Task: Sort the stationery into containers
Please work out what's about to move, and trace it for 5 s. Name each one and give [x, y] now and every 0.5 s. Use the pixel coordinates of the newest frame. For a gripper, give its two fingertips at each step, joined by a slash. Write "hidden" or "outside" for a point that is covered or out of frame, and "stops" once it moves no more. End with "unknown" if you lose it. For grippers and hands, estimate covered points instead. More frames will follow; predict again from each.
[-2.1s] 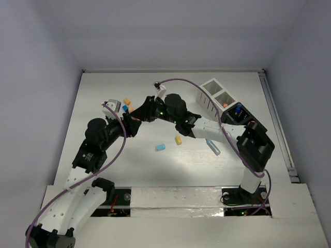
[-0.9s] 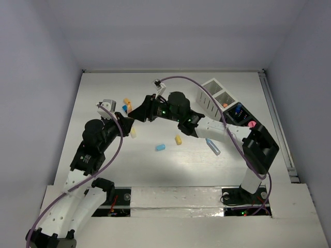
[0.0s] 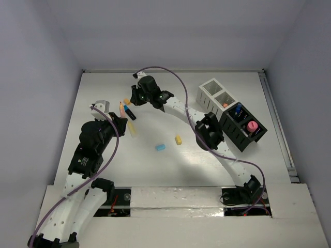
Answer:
orange highlighter body: [123, 112] [127, 111] [132, 110] [145, 109] [156, 115] [159, 116] [171, 108] [176, 112] [177, 114] stops
left gripper: [128, 118]/[126, 121] [132, 117]/[131, 120] [137, 116]/[135, 119] [148, 115]/[147, 118] [159, 120]/[157, 123] [163, 121]/[161, 124] [153, 111]/[149, 120] [141, 98]/[133, 105] [136, 97]/[127, 102] [135, 96]/[126, 101] [135, 99]/[126, 103]
right gripper: [131, 101]/[136, 105] [142, 99]/[145, 102] [152, 97]/[154, 100] [158, 105]/[161, 114] [154, 108]/[156, 118] [150, 110]/[152, 114] [163, 101]/[164, 103] [168, 105]/[170, 108] [169, 107]/[170, 110] stops

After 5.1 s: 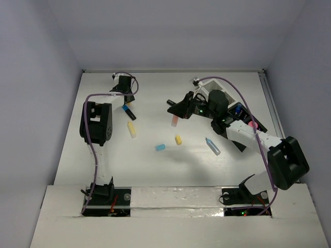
orange highlighter body: [176, 116] [180, 116] [184, 115] [187, 114] [186, 115] [184, 116] [180, 117] [175, 119] [171, 120] [170, 119] [153, 115]
orange cap: [128, 103] [141, 109] [154, 115] [164, 120] hidden [161, 122] stops
left gripper: [134, 99]/[126, 103] [146, 106]/[139, 109] [158, 112]/[151, 116] [167, 119]/[161, 121] [166, 122]/[160, 125] [165, 119]/[160, 126] [170, 123]/[165, 126] [175, 128]/[171, 126] [176, 129]/[173, 127] [175, 128]/[173, 129] [161, 122]/[159, 125]
right gripper: [167, 110]/[169, 112] [171, 108]/[173, 111] [176, 107]/[178, 110] [179, 106]/[181, 109] [179, 106]/[180, 109] [176, 108]/[178, 110] [171, 109]/[173, 111] [167, 111]/[168, 113] [162, 114]/[163, 117] [161, 114]/[161, 119] [165, 110]/[165, 118]

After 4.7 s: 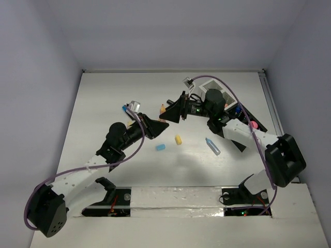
orange highlighter body: [162, 115] [147, 114] [143, 116] [145, 120] [146, 120] [147, 121] [150, 122] [154, 124] [154, 124] [153, 123] [151, 124]
orange cap: [161, 120] [161, 120] [161, 121] [162, 121] [162, 121] [164, 122] [159, 114] [153, 106] [151, 110] stops
left gripper: [169, 124]/[168, 127] [155, 121]/[153, 124] [151, 122]/[149, 125] [152, 126]/[151, 129] [153, 126]/[151, 129] [154, 127]/[152, 130] [157, 129]/[155, 132] [160, 130]/[158, 133] [160, 130]/[158, 133] stops
right gripper: [165, 108]/[159, 117] [165, 112]/[169, 118] [162, 118]/[170, 120] [158, 123]/[166, 122] [159, 123]/[166, 122] [161, 123]/[168, 122] [155, 113]/[160, 114] [150, 102]/[153, 105] [147, 107]/[150, 110] [147, 108]/[150, 112] [146, 110]/[149, 113]

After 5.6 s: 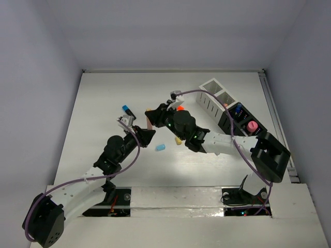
orange highlighter body: [150, 124] [151, 127] [152, 134] [153, 141] [152, 144] [153, 133] [159, 103] [209, 96] [226, 98] [222, 103] [219, 102]
orange cap: [148, 112] [149, 116] [151, 123] [153, 131] [153, 133] [154, 122] hidden hidden hidden [220, 100] [217, 98]
left gripper: [156, 130]/[154, 133] [157, 133]/[155, 136] [158, 140]/[156, 143] [158, 148]/[156, 151] [157, 151]/[155, 153] [158, 144]/[152, 144] [159, 132]/[147, 127] [161, 133]/[149, 127] [162, 133]/[150, 128] [161, 133]/[151, 128] [159, 132]/[153, 128]
right gripper: [145, 112]/[148, 116] [145, 117]/[148, 120] [147, 123]/[150, 126] [149, 131]/[152, 134] [149, 134]/[152, 137] [150, 122]/[153, 126] [158, 90]/[161, 94] [209, 88]/[212, 91] [225, 90]/[231, 94] [219, 94]/[226, 99] [211, 117]/[220, 121]

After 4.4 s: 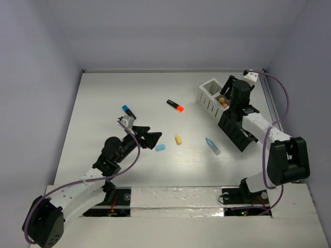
light blue highlighter body: [213, 146] [213, 146] [213, 146] [213, 145] [206, 142] [191, 134] [170, 123] [160, 123] [158, 125] [156, 124] [150, 120]
left gripper: [162, 133]/[150, 128] [160, 132]/[152, 128] [158, 131]/[154, 129] [158, 131]/[155, 129] [160, 132]/[156, 130] [164, 136]/[158, 132] [166, 137]/[159, 133] [166, 135]/[159, 132] [163, 135]/[159, 133] [160, 133]/[158, 134] [156, 130]/[155, 132]
right gripper: [220, 93]/[228, 99] [213, 111]/[221, 115] [205, 144]/[216, 145] [204, 148]/[217, 149] [202, 148]/[209, 148] [188, 140]/[194, 141] [167, 127]/[171, 131] [157, 128]/[161, 132] [154, 129]/[158, 134] [158, 132]/[163, 138] [168, 138]/[174, 145]

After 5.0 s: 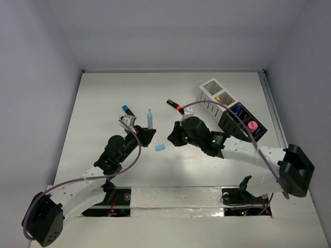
light blue highlighter body: [150, 120] [148, 120] [147, 119] [146, 119] [144, 118] [142, 118] [140, 118] [143, 118] [148, 120] stops
light blue cap: [160, 147] [160, 147] [159, 145] [157, 142] hidden hidden hidden hidden [158, 104] [150, 101] [147, 103]
left gripper: [156, 130]/[155, 132] [155, 129]/[153, 132] [154, 129]/[152, 132] [152, 128]/[150, 131] [150, 128]/[148, 131] [149, 128]/[147, 131] [147, 128]/[146, 131] [150, 128]/[148, 131] [155, 129]/[153, 132] stops
right gripper: [168, 138]/[174, 145] [157, 155]/[170, 156] [151, 150]/[162, 150] [151, 145]/[158, 145] [151, 144]/[157, 143] [152, 144]/[158, 143] [152, 144]/[158, 143] [153, 129]/[158, 131] [155, 105]/[158, 110] [146, 95]/[150, 100] [143, 96]/[147, 101]

